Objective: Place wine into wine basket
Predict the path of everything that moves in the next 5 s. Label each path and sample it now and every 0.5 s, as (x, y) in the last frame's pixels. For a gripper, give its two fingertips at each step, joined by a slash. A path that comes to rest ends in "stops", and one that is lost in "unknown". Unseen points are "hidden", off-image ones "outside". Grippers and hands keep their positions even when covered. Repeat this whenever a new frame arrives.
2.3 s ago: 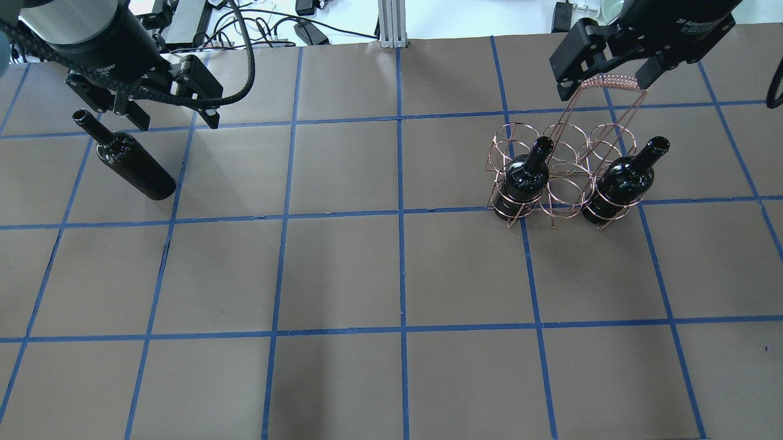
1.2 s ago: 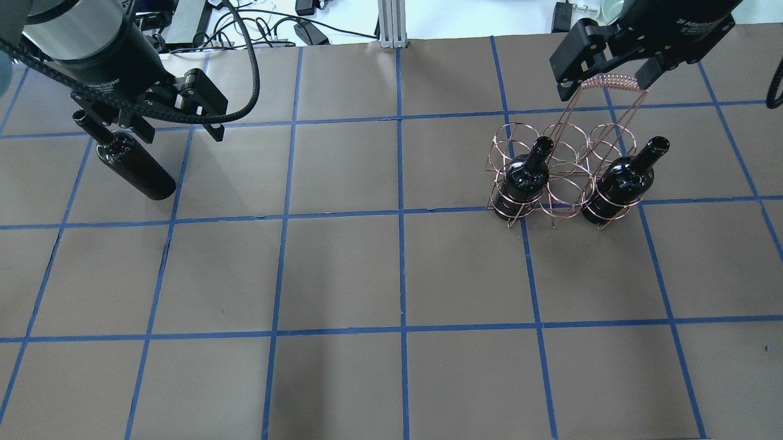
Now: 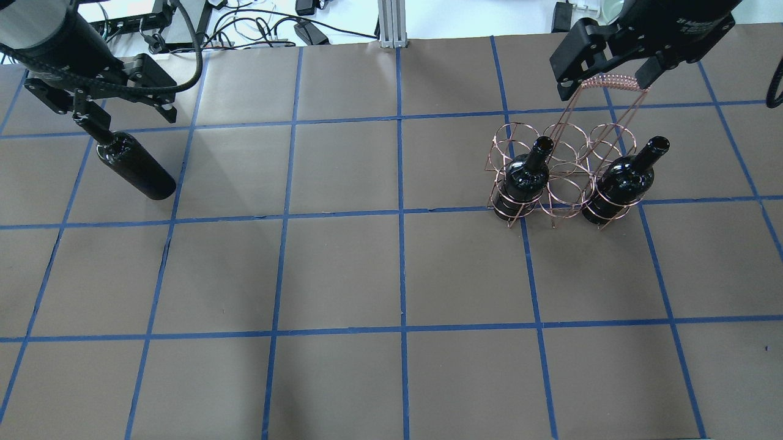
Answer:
dark wine bottle: (133, 163) (133, 163) (133, 163) (133, 163) (133, 163) (133, 163) (133, 163) (133, 163) (133, 163) (148, 154) (179, 147)
robot's left gripper: (86, 118)/(147, 114) (46, 107)/(102, 108) (51, 95)/(102, 97) (62, 105)/(109, 108) (73, 115)/(113, 117) (79, 121)/(112, 123) (81, 123)/(108, 124) (87, 126)/(106, 127) (89, 128)/(105, 129) (88, 122)/(104, 122) (148, 108)/(166, 107)

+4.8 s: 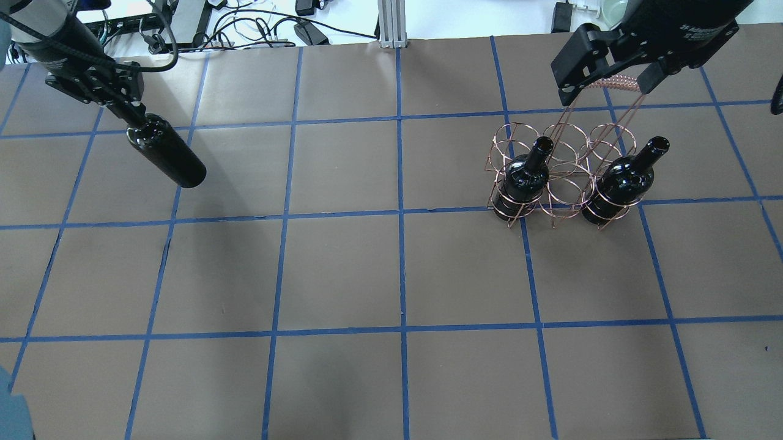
dark wine bottle: (163, 147) (211, 149) (283, 187) (345, 229) (368, 262) (370, 267) stops
robot's left gripper: (121, 110)/(139, 109) (212, 125)/(231, 124) (297, 173)/(317, 174) (340, 216)/(360, 219) (354, 234)/(373, 238) (355, 241)/(374, 245) (348, 232)/(382, 239) (328, 190)/(387, 201) (256, 135)/(315, 133) (176, 118)/(234, 106) (133, 116)/(192, 100)
robot's right gripper: (564, 98)/(637, 88) (564, 98)/(638, 88) (564, 98)/(638, 88) (564, 98)/(638, 88) (565, 98)/(638, 88) (565, 98)/(638, 88) (564, 99)/(638, 88) (559, 105)/(633, 95) (512, 128)/(586, 120) (431, 161)/(505, 162) (352, 203)/(419, 205)

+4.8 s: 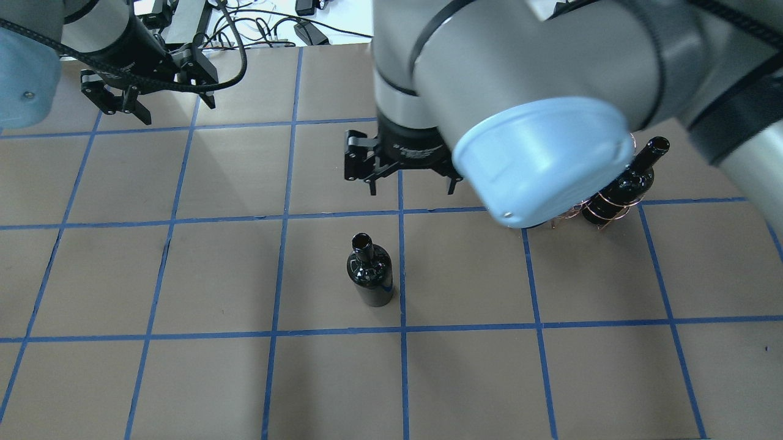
dark wine bottle: (371, 271) (371, 271) (371, 271) (371, 271) (371, 271) (371, 271) (365, 262) (414, 250) (495, 234) (578, 209) (637, 180)
robot's left gripper: (144, 115)/(203, 100) (111, 118)/(170, 100) (92, 127)/(153, 110) (93, 132)/(153, 116) (95, 134)/(155, 118) (96, 137)/(156, 121) (98, 137)/(158, 121) (119, 131)/(179, 118) (168, 129)/(230, 123) (180, 144)/(244, 140) (193, 151)/(255, 144)
robot's right gripper: (368, 193)/(437, 193) (344, 216)/(407, 218) (339, 241)/(399, 242) (334, 249)/(393, 250) (338, 252)/(389, 253) (347, 254)/(380, 254) (349, 251)/(369, 252) (383, 231)/(406, 233) (492, 207)/(518, 209) (588, 184)/(617, 188) (664, 139)/(693, 143)

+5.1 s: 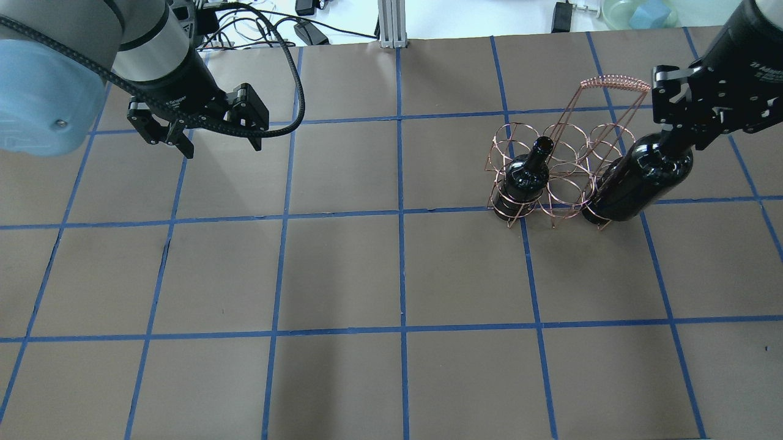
dark wine bottle: (646, 174) (626, 156) (608, 153) (596, 151) (594, 150) (590, 153) (587, 159) (583, 165) (580, 170) (577, 174) (574, 179)
robot's right gripper: (665, 133)/(693, 137) (641, 120)/(667, 127) (622, 119)/(646, 126) (606, 107)/(629, 113) (607, 111)/(630, 117) (604, 113)/(626, 119) (598, 120)/(620, 126) (592, 133)/(613, 139) (587, 137)/(607, 143) (583, 141)/(603, 146) (578, 149)/(598, 154)

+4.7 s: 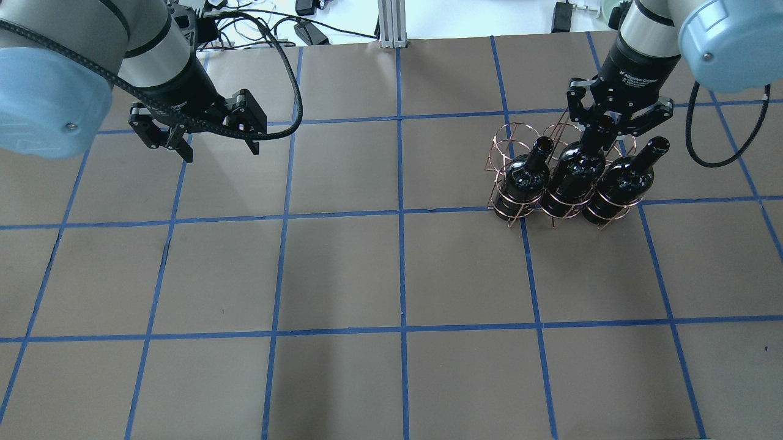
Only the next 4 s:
robot's right gripper: (582, 144)/(602, 149) (578, 151)/(597, 156) (577, 149)/(597, 155) (570, 118)/(619, 130) (511, 119)/(566, 125) (479, 135)/(542, 129) (523, 119)/(592, 111) (536, 122)/(605, 110) (554, 125)/(627, 117)

